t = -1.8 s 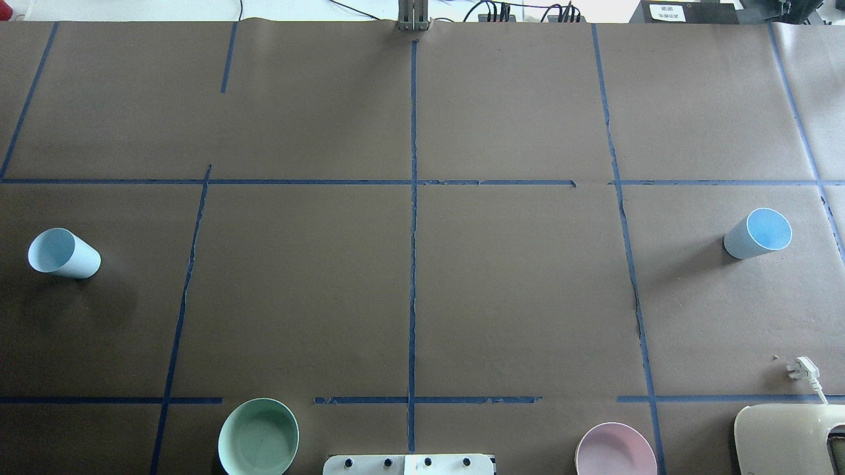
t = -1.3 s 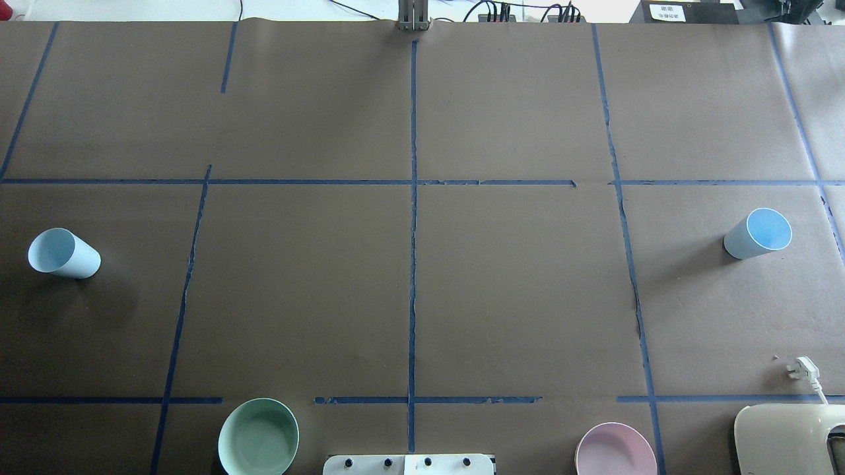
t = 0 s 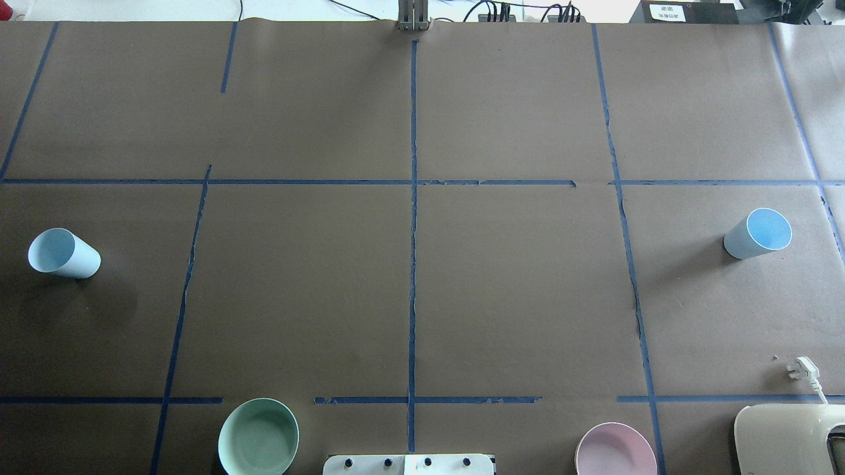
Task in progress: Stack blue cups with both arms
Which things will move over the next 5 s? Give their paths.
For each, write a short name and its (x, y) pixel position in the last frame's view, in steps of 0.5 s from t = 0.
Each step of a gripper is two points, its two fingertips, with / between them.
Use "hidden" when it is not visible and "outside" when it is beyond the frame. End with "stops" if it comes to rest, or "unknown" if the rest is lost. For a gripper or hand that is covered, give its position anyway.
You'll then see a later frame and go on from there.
pale blue cup: (63, 253) (63, 253) (63, 253) (63, 253) (63, 253) (63, 253) (63, 253) (73, 245) (107, 223) (293, 222) (394, 246)
robot's left gripper: outside outside outside outside outside/(26, 235) (2, 255)/(51, 251) (23, 257)/(58, 255) (47, 254)/(49, 254) (85, 226)/(87, 225) (259, 229)/(261, 229) (373, 256)/(375, 255)

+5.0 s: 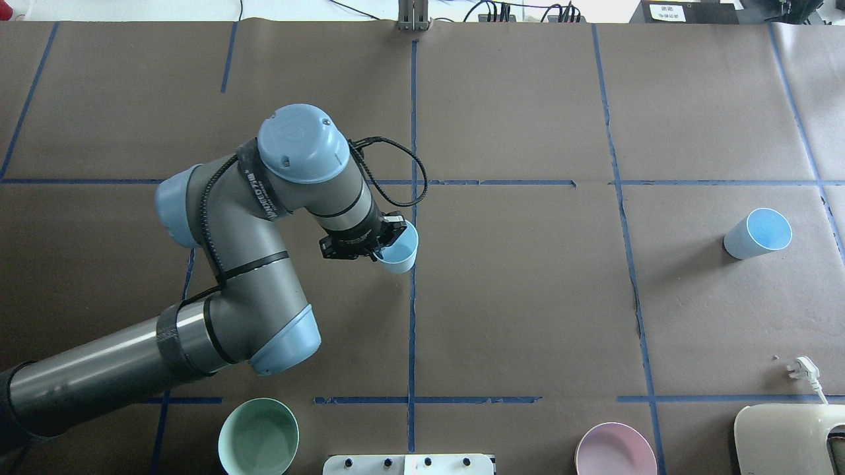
robot's left gripper: (375, 256)/(377, 255) (400, 253)/(402, 252) (391, 256)/(393, 255) (373, 261)/(411, 246) (358, 257)/(407, 237) (282, 246)/(340, 226) (182, 229)/(248, 216) (130, 227)/(199, 218) stops
robot's right gripper: outside outside outside outside outside outside (841, 187)/outside (775, 212)/(820, 215) (771, 226)/(817, 229) (767, 235)/(811, 238) (775, 239)/(783, 239)

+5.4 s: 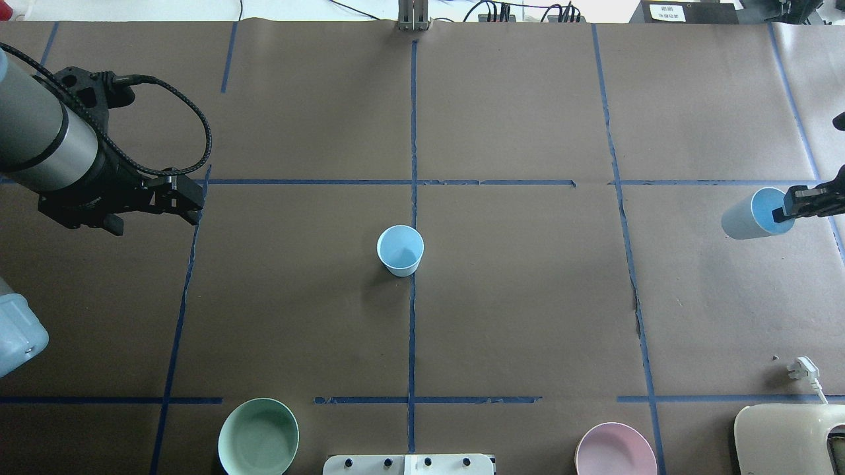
blue cup: (758, 214) (658, 206) (558, 198) (469, 199) (422, 222) (405, 222) (402, 228) (402, 237) (403, 244) stops
robot's left gripper: (124, 227)/(194, 218) (75, 216)/(145, 216) (10, 189)/(79, 200) outside/(40, 188) outside/(5, 182) outside outside outside outside outside outside
robot's right gripper: (775, 215)/(777, 215) (742, 165)/(743, 165) (618, 154)/(620, 154) (482, 210)/(485, 210) (438, 229)/(440, 230) (423, 226)/(425, 227) (420, 228)/(426, 229) (402, 226)/(443, 233) (409, 214)/(465, 225) (523, 169)/(582, 173) (680, 150)/(735, 142)

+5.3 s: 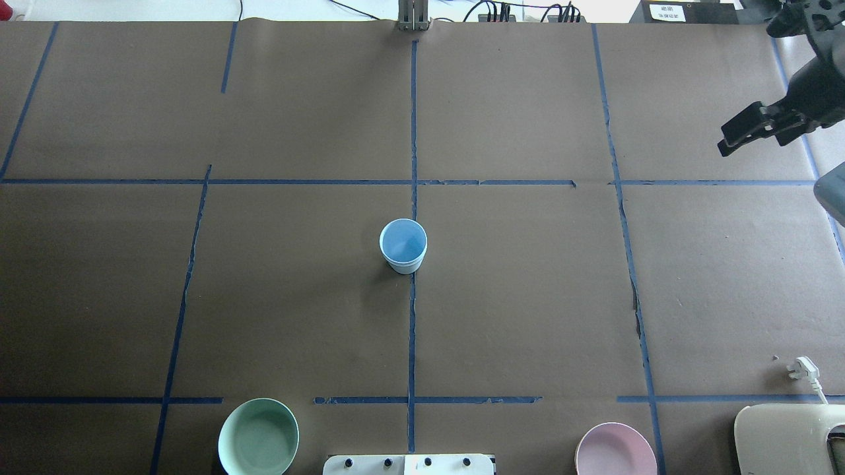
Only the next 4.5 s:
robot's right gripper: (751, 147)/(806, 138) (840, 164)/outside outside outside outside outside stops

